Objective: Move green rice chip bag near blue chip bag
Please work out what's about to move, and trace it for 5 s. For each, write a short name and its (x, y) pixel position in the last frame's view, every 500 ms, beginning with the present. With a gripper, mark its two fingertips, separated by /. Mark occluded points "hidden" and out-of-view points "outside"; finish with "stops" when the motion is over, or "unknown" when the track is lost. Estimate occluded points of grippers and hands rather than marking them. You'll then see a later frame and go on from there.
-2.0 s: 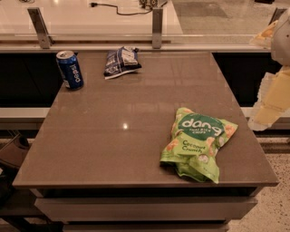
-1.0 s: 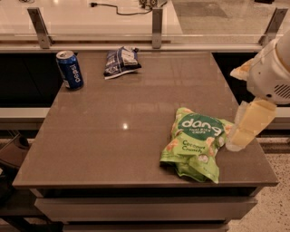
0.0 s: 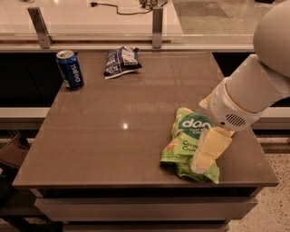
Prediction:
robot gripper: (195, 170)/(199, 104) (183, 171)/(190, 108) (181, 175)/(187, 112) (180, 174)/(186, 114) (180, 171)/(186, 116) (179, 169)/(186, 117) (179, 168)/(186, 118) stops

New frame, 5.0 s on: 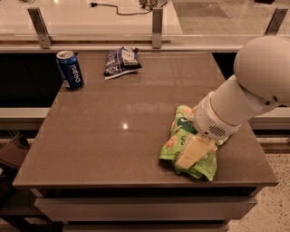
green rice chip bag: (194, 142) (199, 135) (202, 125) (200, 112) (186, 91) (173, 70) (167, 52) (169, 42) (172, 39) (175, 35) (177, 34)
robot gripper: (179, 166)/(186, 118) (184, 151)/(190, 121) (188, 140)/(193, 115) (185, 127)/(191, 104) (174, 105)/(178, 84) (164, 84)/(166, 66) (159, 68)/(161, 51) (162, 59)/(164, 43) (165, 56)/(167, 40) (169, 51)/(170, 37) (172, 48)/(173, 35)

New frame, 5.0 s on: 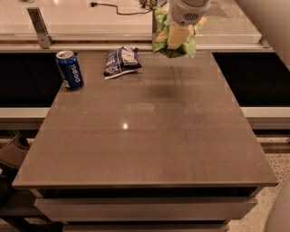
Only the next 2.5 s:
green rice chip bag: (177, 34) (172, 38) (168, 45) (166, 51) (165, 53) (165, 58)
robot gripper: (172, 48)/(173, 35) (168, 51)/(170, 39) (164, 58)/(166, 46) (161, 63)/(163, 51) (160, 64)/(163, 52) (160, 65)/(161, 48)

